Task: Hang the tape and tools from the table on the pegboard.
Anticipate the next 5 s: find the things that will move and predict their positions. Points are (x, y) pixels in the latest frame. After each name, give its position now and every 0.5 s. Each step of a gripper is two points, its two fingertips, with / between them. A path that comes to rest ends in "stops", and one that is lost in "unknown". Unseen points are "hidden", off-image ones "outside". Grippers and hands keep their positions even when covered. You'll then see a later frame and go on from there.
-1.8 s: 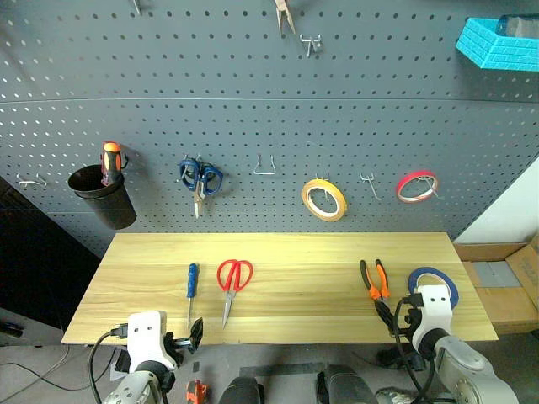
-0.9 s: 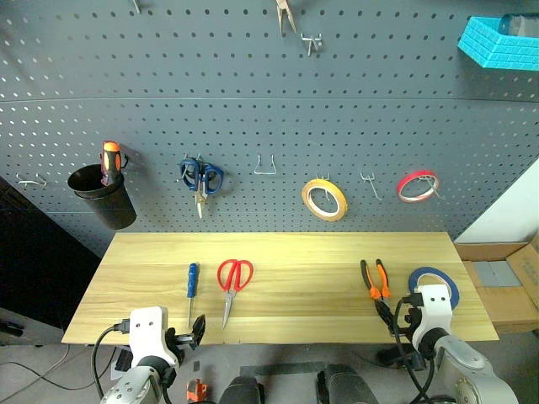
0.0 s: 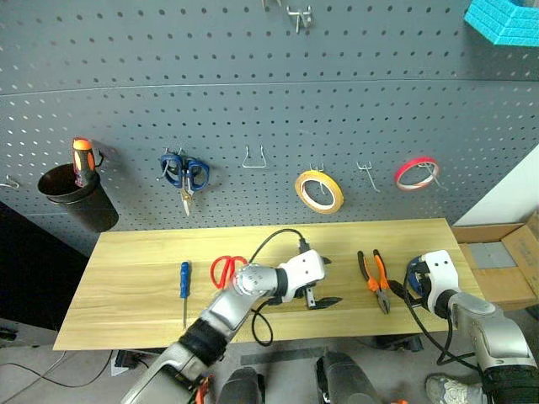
blue tape roll: (430, 276) (428, 269) (422, 265) (411, 261) (395, 235) (370, 214) (349, 200) (357, 192) (360, 188) (366, 186) (365, 185)
orange and black pliers: (376, 280) (374, 275) (373, 273) (373, 276) (371, 282) (368, 285) (367, 285) (368, 279) (370, 275) (368, 272) (356, 267)
red-handled scissors: (227, 284) (223, 282) (221, 282) (224, 285) (227, 290) (227, 294) (227, 295) (225, 290) (225, 286) stops
blue-handled screwdriver: (184, 290) (180, 290) (179, 290) (182, 293) (187, 298) (186, 303) (185, 304) (183, 299) (182, 295) stops
left gripper: (342, 299)/(331, 261) (368, 284)/(357, 246) (377, 276)/(364, 240) (353, 292)/(337, 255) (327, 281)/(306, 249) (325, 254)/(300, 227) (320, 249)/(296, 222) (309, 285)/(294, 252) (302, 303)/(290, 266) (301, 303)/(286, 267) (301, 302)/(284, 267)
right gripper: (388, 281)/(416, 266) (391, 278)/(416, 259) (398, 273)/(414, 257) (395, 274)/(403, 265) (375, 259)/(384, 250) (354, 236)/(364, 224) (346, 238)/(365, 215) (363, 257)/(386, 240) (361, 266)/(383, 250) (350, 267)/(369, 250) (341, 264)/(359, 248)

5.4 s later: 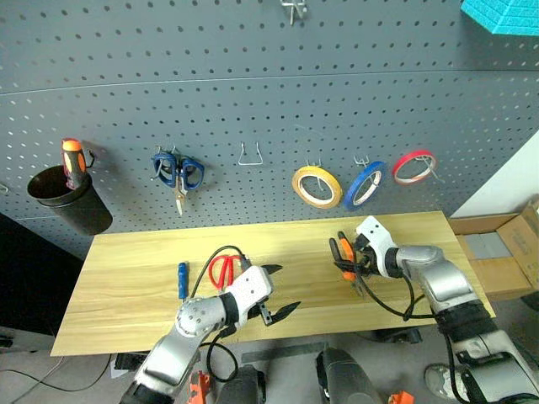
blue tape roll: (365, 185) (368, 190) hidden (369, 198) (366, 200) (366, 200) (367, 200) (368, 199) (369, 197) (370, 194) (371, 193)
orange and black pliers: (347, 263) (300, 184) (274, 113) (263, 129) (259, 142) (265, 136) (264, 152) (267, 157) (268, 155) (268, 150) (269, 146)
red-handled scissors: (225, 283) (231, 284) (233, 287) (232, 290) (232, 291) (232, 291) (233, 291) (233, 290) (233, 289) (233, 285) (233, 283)
left gripper: (301, 302)/(282, 267) (282, 273)/(249, 248) (255, 208)/(214, 197) (254, 190)/(212, 184) (257, 193)/(214, 187) (256, 194)/(213, 188) (255, 194)/(212, 189) (253, 201)/(210, 196) (246, 235)/(203, 232) (238, 287)/(198, 284) (237, 299)/(206, 296)
right gripper: (334, 263)/(350, 247) (286, 188)/(311, 164) (257, 113)/(292, 92) (246, 128)/(279, 110) (243, 142)/(273, 124) (250, 134)/(279, 120) (251, 152)/(276, 135) (263, 168)/(289, 146) (277, 211)/(301, 181) (279, 272)/(291, 234) (274, 284)/(283, 245)

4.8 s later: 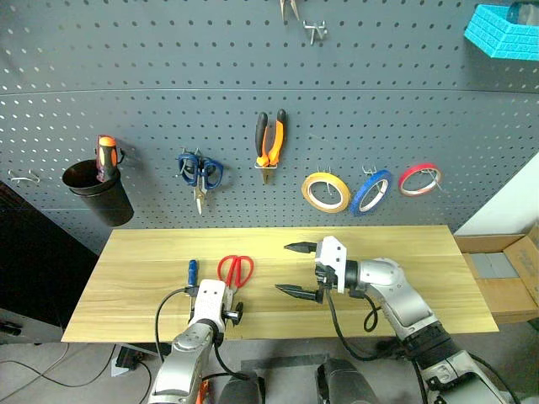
blue tape roll: (371, 193) (371, 193) (368, 192) (375, 197) (382, 204) (377, 206) (372, 204) (368, 199) (367, 194) (371, 192) (372, 192)
orange and black pliers: (269, 146) (269, 146) (268, 146) (276, 151) (283, 158) (282, 160) (279, 160) (272, 156) (268, 148) stops
red-handled scissors: (233, 283) (233, 283) (227, 280) (216, 248) (194, 203) (207, 202) (210, 192) (203, 190) (197, 184) stops
left gripper: (241, 303)/(202, 299) (232, 292)/(212, 291) (224, 289)/(218, 288) (207, 266)/(201, 264) (188, 224)/(181, 222) (205, 225)/(193, 222) (219, 234)/(181, 225) (204, 274)/(160, 273) (208, 274)/(169, 274) (201, 277)/(180, 277) (194, 273)/(186, 272)
right gripper: (275, 285)/(284, 247) (272, 282)/(281, 242) (275, 282)/(283, 243) (281, 256)/(296, 221) (271, 236)/(289, 203) (271, 233)/(289, 201) (269, 240)/(286, 206) (251, 268)/(264, 228) (243, 269)/(256, 231) (242, 266)/(254, 226) (244, 264)/(257, 225)

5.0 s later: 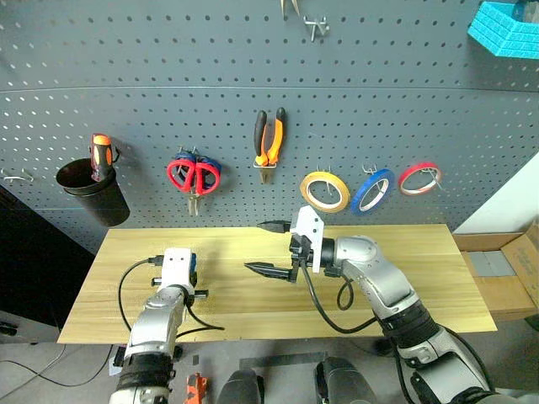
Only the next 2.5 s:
blue tape roll: (372, 192) (376, 195) (382, 198) (377, 196) (373, 194) (369, 193)
orange and black pliers: (269, 146) (275, 145) (283, 146) (277, 146) (271, 146) (268, 146)
red-handled scissors: (194, 182) (201, 181) (207, 179) (202, 180) (197, 181) (193, 182)
blue-handled screwdriver: (190, 281) (151, 206) (98, 118) hidden hidden hidden
left gripper: (194, 273)/(186, 272) (156, 197)/(146, 195) (104, 108)/(91, 105) (99, 119)/(70, 119) (94, 130)/(48, 133) (91, 137)/(35, 141)
right gripper: (244, 264)/(257, 225) (229, 236)/(246, 199) (205, 205)/(230, 172) (204, 200)/(232, 167) (203, 195)/(233, 163) (203, 192)/(234, 160)

